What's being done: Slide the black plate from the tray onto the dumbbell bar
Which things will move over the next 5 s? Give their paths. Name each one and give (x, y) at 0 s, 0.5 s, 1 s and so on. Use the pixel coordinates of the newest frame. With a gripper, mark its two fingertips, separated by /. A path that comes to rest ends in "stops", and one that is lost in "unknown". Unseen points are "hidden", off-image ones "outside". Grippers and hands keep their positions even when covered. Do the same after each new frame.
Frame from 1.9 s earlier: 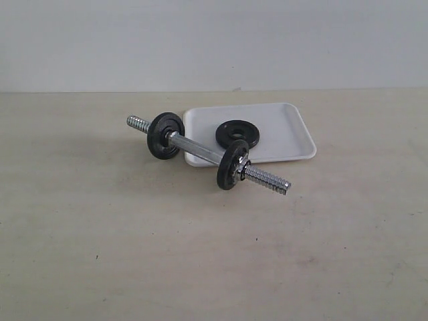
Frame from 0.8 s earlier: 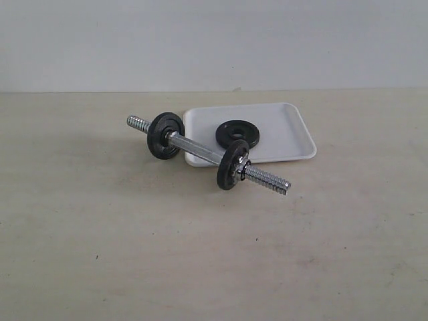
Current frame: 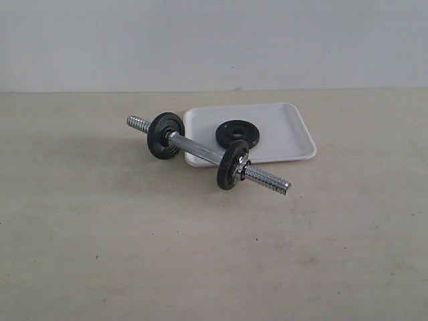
robot's left gripper: outside outside outside (63, 58)/(98, 107) (180, 84)/(198, 140) (165, 78)/(192, 125) (176, 94)/(188, 147) (186, 120)/(183, 172) (187, 128)/(181, 179) (165, 77)/(204, 109) (166, 123)/(214, 93)
robot's right gripper: outside outside outside outside (302, 15)/outside (323, 15)/outside (300, 99)/(351, 74) (298, 104)/(349, 80) (296, 106)/(346, 84) (294, 108)/(344, 87) (287, 120)/(336, 101)

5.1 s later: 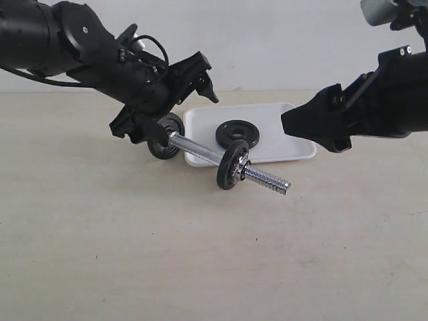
robot's left gripper: (169, 134)/(214, 100) (173, 155)/(211, 119) (172, 151)/(202, 110) (172, 156)/(202, 117) (169, 157)/(197, 117) (169, 153)/(194, 112) (183, 159)/(210, 120) (182, 152)/(210, 115) (181, 149)/(209, 113) (182, 148)/(209, 114) (188, 146)/(202, 132)
robot's right gripper: (286, 122)/(334, 103) (283, 129)/(330, 110) (283, 131)/(330, 111) (284, 132)/(331, 111) (284, 132)/(331, 111) (284, 132)/(331, 111) (283, 136)/(329, 115) stops

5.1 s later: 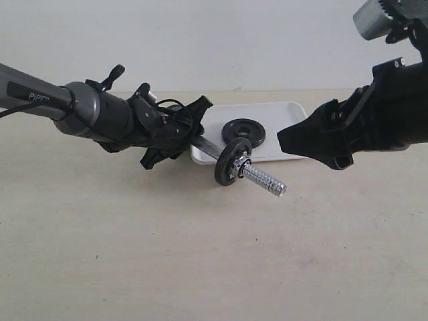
dumbbell bar with two plates: (210, 150) (200, 155) (177, 163) (150, 168) (138, 171) (132, 173) (133, 175) (134, 177) (135, 177) (126, 184) (123, 182)
black weight plate: (243, 134) (252, 133) stops
white tray: (255, 132) (263, 132) (266, 132) stops
robot's left gripper: (188, 145)/(201, 132) (190, 144)/(201, 135) (180, 148)/(192, 144) (166, 153)/(178, 153) (168, 163)/(177, 169) (159, 167)/(167, 174) (159, 168)/(167, 176) (152, 175)/(168, 191) (163, 182)/(171, 188) (164, 192)/(171, 199) (153, 172)/(158, 179)
robot's right gripper: (282, 140)/(328, 117) (283, 140)/(328, 117) (283, 141)/(328, 118) (283, 141)/(328, 118) (284, 141)/(328, 118) (284, 141)/(328, 118) (284, 142)/(328, 118) (284, 142)/(328, 118) (284, 142)/(329, 118) (287, 145)/(331, 119) (290, 137)/(336, 113)

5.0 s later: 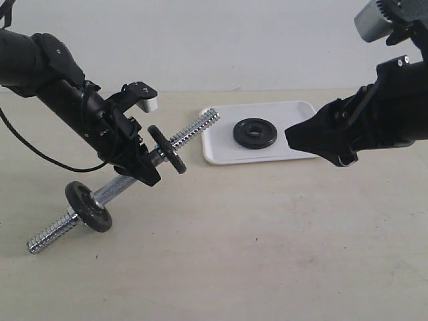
dumbbell bar with two plates: (123, 182) (123, 183) (121, 180) (116, 175) (112, 174) stops
robot's left gripper: (153, 172)/(158, 179) (153, 173)/(158, 181) (149, 168)/(154, 176) (141, 161)/(147, 169) (138, 162)/(144, 170) stops
robot's right gripper: (290, 137)/(336, 113) (301, 122)/(350, 98) (277, 125)/(321, 111) (264, 113)/(303, 98) (242, 119)/(281, 113) (255, 107)/(293, 93) (254, 126)/(291, 114) (248, 130)/(284, 121) (240, 124)/(276, 117) (237, 127)/(272, 120) (237, 134)/(273, 129)

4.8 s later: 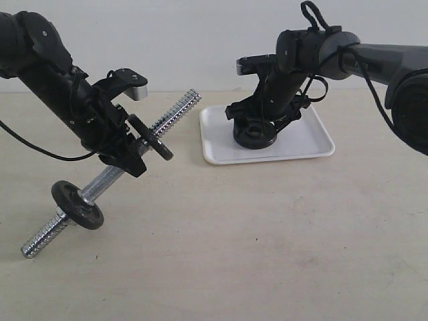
black weight plate: (255, 133) (248, 135) (243, 136) (240, 137) stops
robot's right gripper: (239, 133)/(274, 128) (233, 135)/(269, 129) (224, 132)/(261, 130) (216, 133)/(261, 132) (213, 141)/(259, 134) (218, 140)/(263, 132) (217, 142)/(263, 136) (217, 144)/(264, 139) (215, 143)/(261, 139) (216, 143)/(260, 139) (217, 143)/(257, 138)

